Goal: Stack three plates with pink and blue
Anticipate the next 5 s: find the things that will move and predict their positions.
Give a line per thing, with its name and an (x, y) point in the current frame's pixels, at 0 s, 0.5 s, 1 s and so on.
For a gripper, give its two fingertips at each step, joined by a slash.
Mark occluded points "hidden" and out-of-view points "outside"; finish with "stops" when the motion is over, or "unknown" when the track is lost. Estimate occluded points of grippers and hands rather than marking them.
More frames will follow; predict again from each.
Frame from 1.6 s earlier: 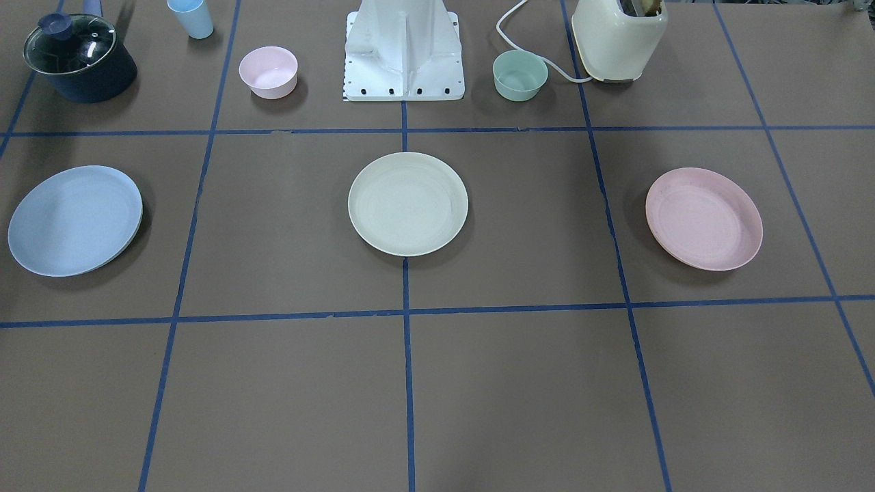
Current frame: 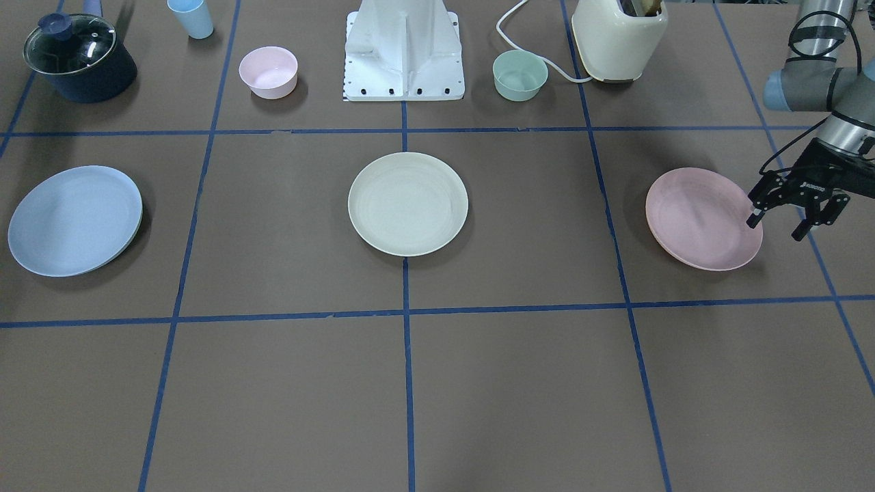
pink plate: (704, 219) (691, 213) (678, 208) (613, 198) (530, 187) (455, 185) (410, 193) (408, 199) stops
robot's left gripper: (795, 239)/(752, 227) (767, 242)/(735, 233) (739, 234)/(736, 232) (708, 220)/(706, 218) (626, 205)/(624, 204) (501, 204)/(499, 203) (469, 206)/(465, 205) (514, 219)/(476, 202) (687, 246)/(638, 216) (865, 239)/(804, 208) outside/(823, 203)
robot's right gripper: outside outside outside outside outside outside outside outside outside (6, 192)/outside (26, 210)/outside

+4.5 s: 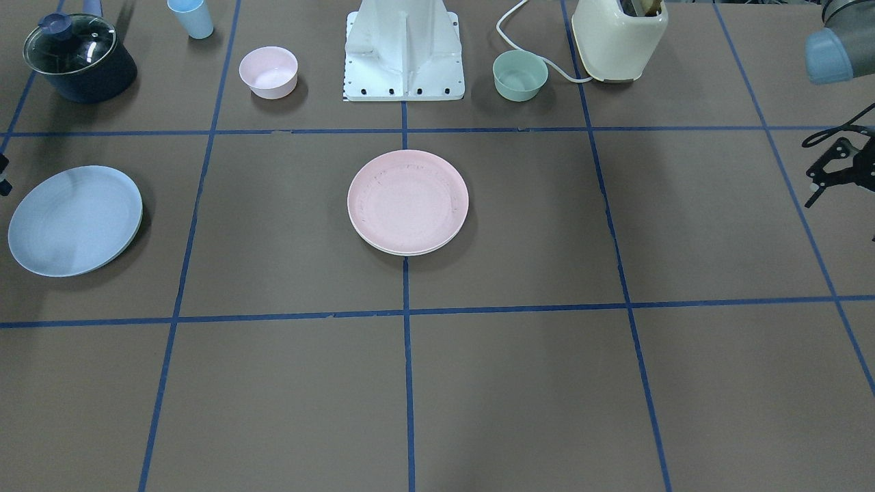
blue plate: (75, 220) (75, 220) (83, 224) (97, 231) (129, 233) (200, 228) (271, 222) (338, 214) (386, 200) (402, 198) (407, 200)
robot's left gripper: (869, 239)/(808, 207) outside/(824, 203) outside/(824, 203) outside/(824, 203) outside/(844, 200) outside outside stops
robot's right gripper: (8, 194)/outside (27, 211)/outside (33, 221)/(10, 223) (32, 227)/(20, 228) (58, 252)/(55, 253) (95, 268)/(92, 268) (164, 244)/(162, 245) (280, 213)/(277, 213) (330, 196)/(328, 196) (348, 199)/(344, 199) (359, 198)/(315, 199)

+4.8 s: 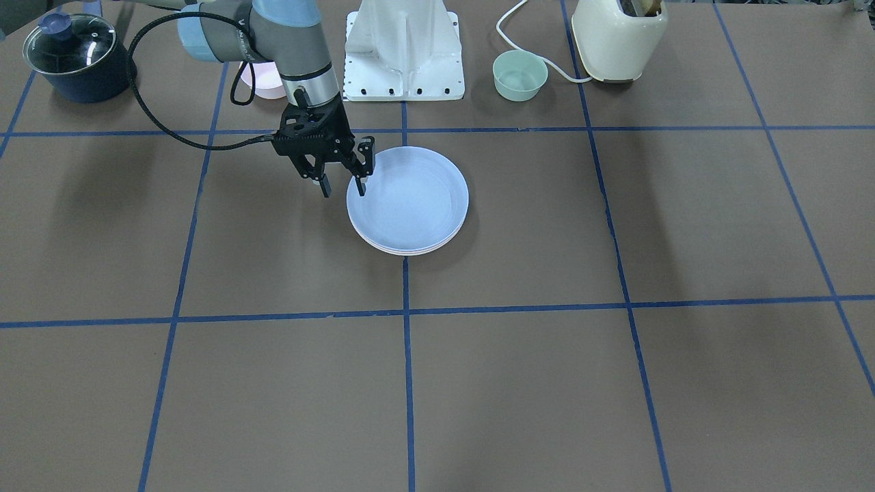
robot's right gripper: (361, 198)/(331, 199) (321, 215)/(268, 217) (182, 234)/(120, 240) outside outside outside stops

